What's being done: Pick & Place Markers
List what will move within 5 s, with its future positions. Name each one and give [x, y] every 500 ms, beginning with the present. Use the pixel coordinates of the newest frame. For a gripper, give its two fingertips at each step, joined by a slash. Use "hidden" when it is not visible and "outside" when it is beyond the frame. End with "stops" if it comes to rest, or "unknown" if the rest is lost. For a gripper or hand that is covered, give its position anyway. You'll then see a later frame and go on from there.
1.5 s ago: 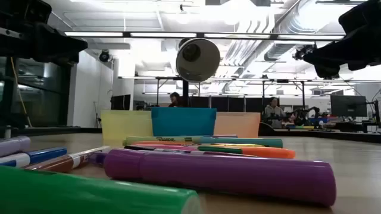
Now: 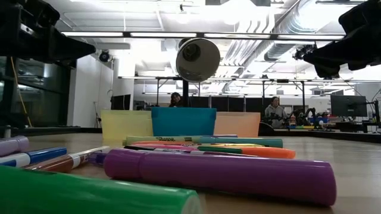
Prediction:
robot's right gripper: [311, 56]/[304, 60] [311, 56]/[304, 60] [306, 48]/[300, 52] [305, 33]/[299, 39] [302, 47]/[297, 53] [295, 69]/[293, 74] [281, 73]/[279, 75] [265, 86]/[262, 88] [265, 100]/[262, 101] [267, 112]/[259, 111] [260, 116]/[251, 114]

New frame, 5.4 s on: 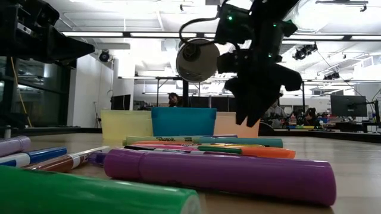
violet marker: [217, 138] [217, 138] [217, 138] hidden hidden hidden hidden [242, 117] [244, 100] [240, 97] [233, 103]
robot's right gripper: [249, 128]/[239, 125] [241, 133]/[233, 131] [235, 140]/[228, 137] [237, 147]/[229, 143] [237, 148]/[231, 146] [238, 148]/[235, 147] [268, 139]/[265, 139] [275, 115]/[274, 115] [263, 99]/[265, 100] [250, 101]/[254, 101] [241, 106]/[246, 107]

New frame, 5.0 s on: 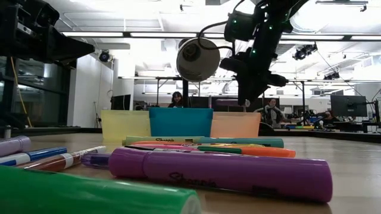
teal marker: [242, 143] [242, 143] [242, 143] [242, 143] [242, 143] [242, 143] [242, 143] [240, 143] [246, 141] [273, 123] [281, 101]
robot's right gripper: [241, 106]/[246, 107] [240, 105]/[246, 107] [243, 104]/[247, 105] [250, 100]/[252, 102] [269, 113]/[266, 115] [270, 135]/[263, 137] [271, 156]/[263, 153] [269, 155]/[266, 153] [274, 146]/[272, 145] [301, 128]/[298, 128] [311, 99]/[310, 99]

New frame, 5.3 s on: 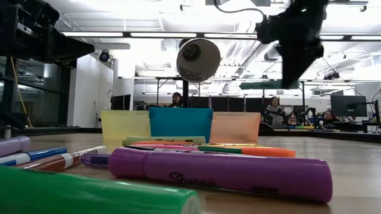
teal marker: [269, 85] [254, 76] [247, 77] [235, 98] hidden hidden hidden hidden hidden hidden hidden
robot's left gripper: [95, 44]/[95, 44] [95, 44]/[95, 44] [94, 44]/[94, 44] [94, 45]/[94, 44] [95, 45]/[95, 45] [95, 45]/[95, 45] [95, 45]/[95, 45] [90, 57]/[90, 57] [73, 70]/[73, 70] [61, 76]/[30, 67] [53, 83]/[12, 84]
robot's right gripper: [285, 89]/[287, 89] [265, 80]/[268, 81] [253, 77]/[256, 79] [239, 100]/[242, 103] [235, 109]/[240, 112] [234, 103]/[240, 108] [261, 84]/[265, 86] [280, 78]/[282, 79] [280, 73]/[281, 74] stops

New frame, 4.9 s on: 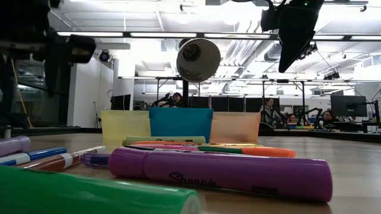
lavender marker: [11, 146] [11, 146] [11, 146] hidden [40, 137] [100, 98] [160, 59] [189, 41] [196, 39] stops
robot's left gripper: [53, 86]/[15, 86] [37, 103]/outside [12, 136]/outside outside [57, 124]/[46, 126] [145, 54]/[141, 59] [179, 31]/[175, 36] [194, 25]/[191, 29] [197, 27]/[194, 31] [194, 30]/[191, 35] [195, 30]/[192, 35]
robot's right gripper: [282, 72]/[282, 73] [282, 72]/[282, 73] [281, 72]/[281, 73] [280, 71]/[280, 73] [278, 71]/[278, 72] [253, 55]/[253, 58] [233, 37]/[232, 45] [217, 15]/[215, 35] [208, 25]/[205, 44] [206, 28]/[204, 47] [206, 30]/[205, 49]

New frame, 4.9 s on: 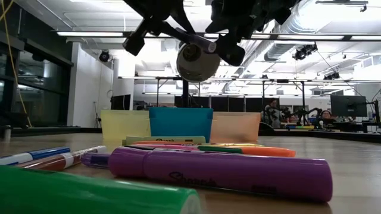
lavender marker: [196, 40] [196, 42] [196, 42] [196, 43] [207, 55] [225, 75] [239, 91] hidden hidden hidden hidden
robot's left gripper: [195, 30]/[191, 34] [195, 32]/[192, 36] [194, 33]/[191, 37] [197, 29]/[188, 42] [177, 21]/[169, 38] [148, 30]/[143, 46] [136, 34]/[134, 49] [134, 36]/[132, 51] [131, 38]/[129, 53] [130, 40]/[128, 54] [121, 43]/[119, 57]
robot's right gripper: [206, 33]/[204, 51] [192, 37]/[190, 56] [192, 41]/[191, 51] [194, 48]/[194, 53] [210, 72]/[211, 77] [243, 97]/[245, 98] [236, 96]/[239, 98] [227, 113]/[231, 115] [229, 114]/[233, 116] [228, 113]/[236, 118] [242, 93]/[249, 97]

